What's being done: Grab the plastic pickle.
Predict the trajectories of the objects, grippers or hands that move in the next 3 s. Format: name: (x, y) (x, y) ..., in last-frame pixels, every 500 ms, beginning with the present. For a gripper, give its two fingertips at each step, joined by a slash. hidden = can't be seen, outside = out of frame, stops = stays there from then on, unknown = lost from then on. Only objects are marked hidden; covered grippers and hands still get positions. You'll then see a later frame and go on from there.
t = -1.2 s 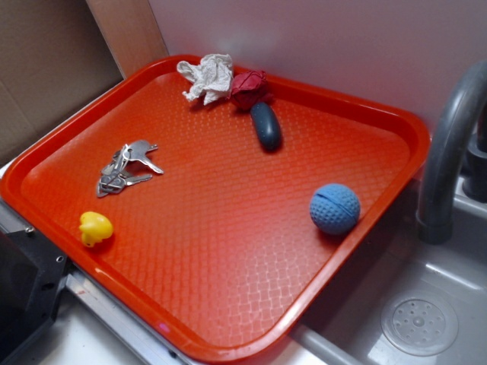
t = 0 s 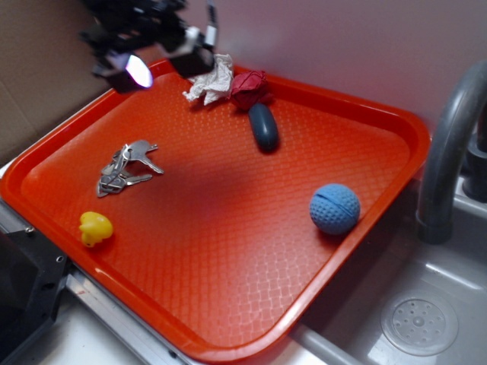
dark green plastic pickle: (264, 127) (265, 126) (265, 126) (278, 124) (283, 121) (173, 87) (107, 67)
robot's right gripper: (150, 79)/(200, 65) (187, 106)/(238, 93) (202, 109)/(252, 98) (263, 121)/(316, 117) (273, 125)/(311, 123) (169, 90)/(200, 101) (94, 14)/(120, 26)

